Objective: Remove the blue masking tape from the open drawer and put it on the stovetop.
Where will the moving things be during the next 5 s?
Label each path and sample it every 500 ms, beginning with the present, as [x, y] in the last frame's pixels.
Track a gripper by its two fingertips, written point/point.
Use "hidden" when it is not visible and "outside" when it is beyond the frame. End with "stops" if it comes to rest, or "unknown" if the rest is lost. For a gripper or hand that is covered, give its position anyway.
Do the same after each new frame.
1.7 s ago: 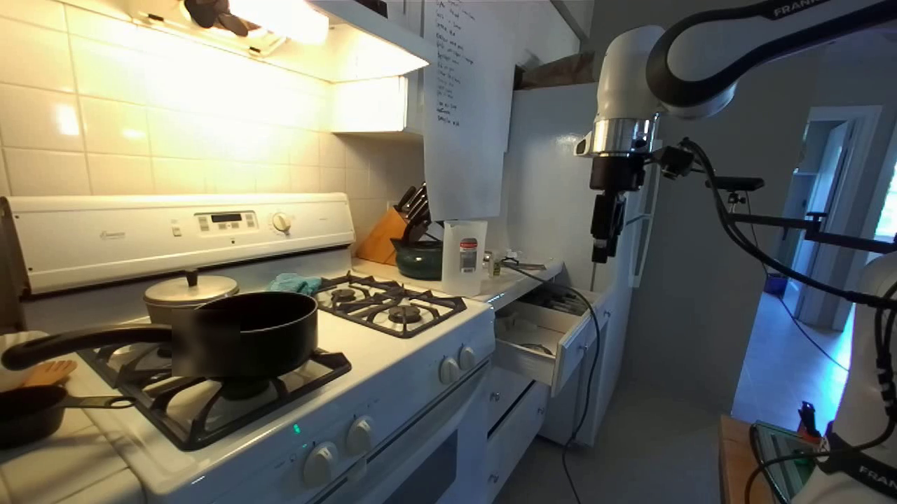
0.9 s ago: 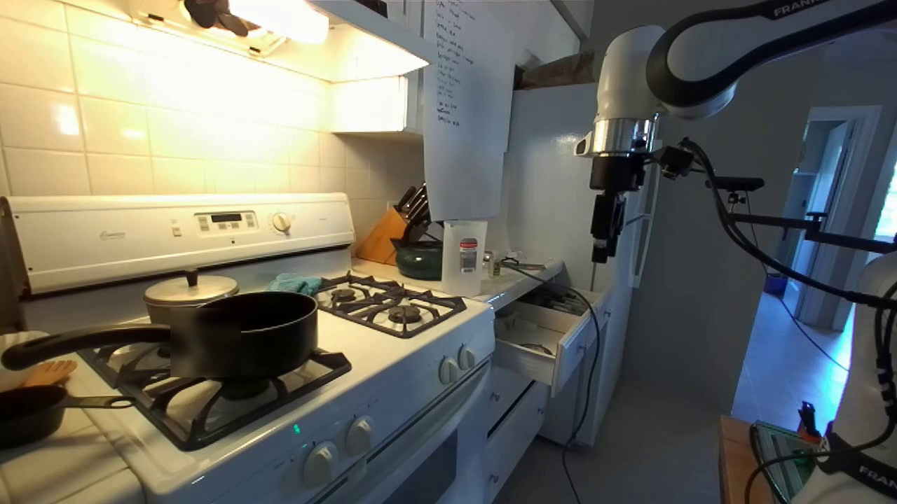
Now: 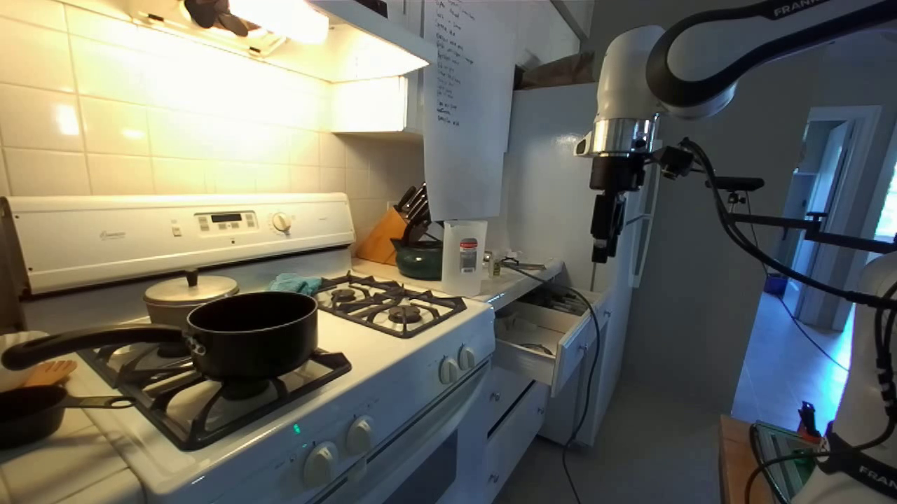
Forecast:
gripper: [608, 255]/[599, 262] [604, 244]/[591, 246] [611, 237]/[600, 234] [613, 239]/[602, 235] [607, 244]/[596, 242] [573, 258]/[571, 259] [552, 269]/[548, 277] [550, 274]/[544, 281] [548, 288]/[543, 297] [553, 315]/[548, 326] [550, 330]/[544, 342]

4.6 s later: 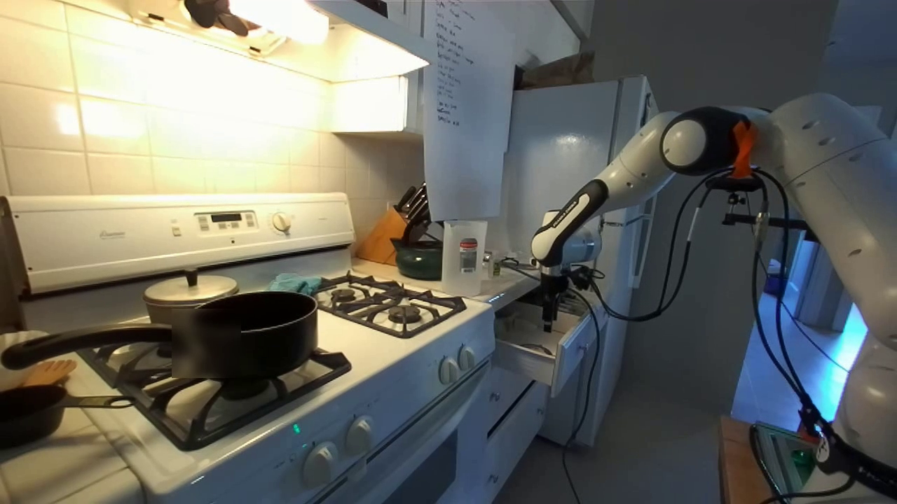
blue masking tape roll: [531, 353] [531, 353] [531, 353] [531, 353] [530, 353] [532, 343] [536, 325] [541, 304] [512, 298] [479, 298] [434, 280]
gripper: [554, 319]/[549, 330] [548, 332]/[542, 345] [546, 336]/[537, 349] [541, 346]/[536, 353] [537, 348]/[535, 350] [533, 336]/[531, 338] [556, 319]/[553, 321] [558, 294]/[555, 296] [524, 288]/[522, 291] [486, 288]/[484, 291] [443, 265]/[441, 269]

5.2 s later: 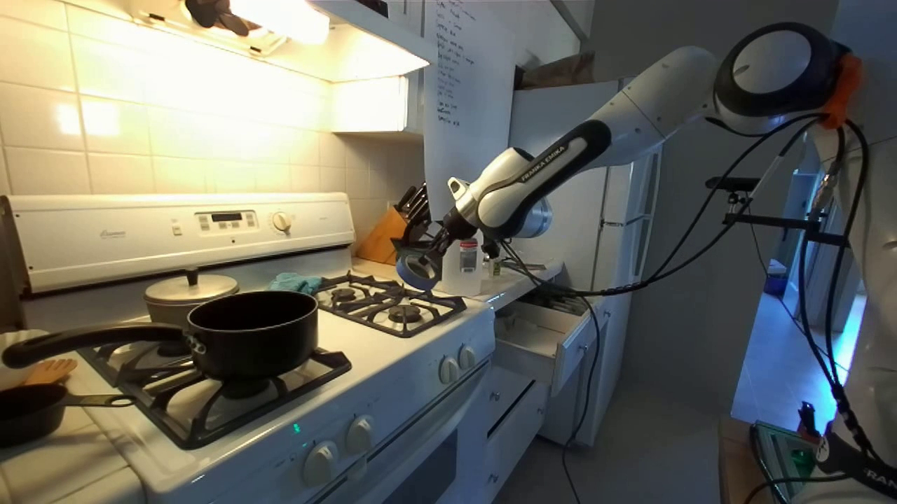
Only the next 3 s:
blue masking tape roll: [416, 273] [381, 298] [376, 322] [376, 323] [376, 325] stops
gripper: [424, 260]/[422, 264] [384, 289]/[384, 292] [374, 312]/[375, 315] [379, 315]/[385, 324] [386, 278]/[396, 298] [459, 272]/[465, 289] [499, 283]/[509, 297]

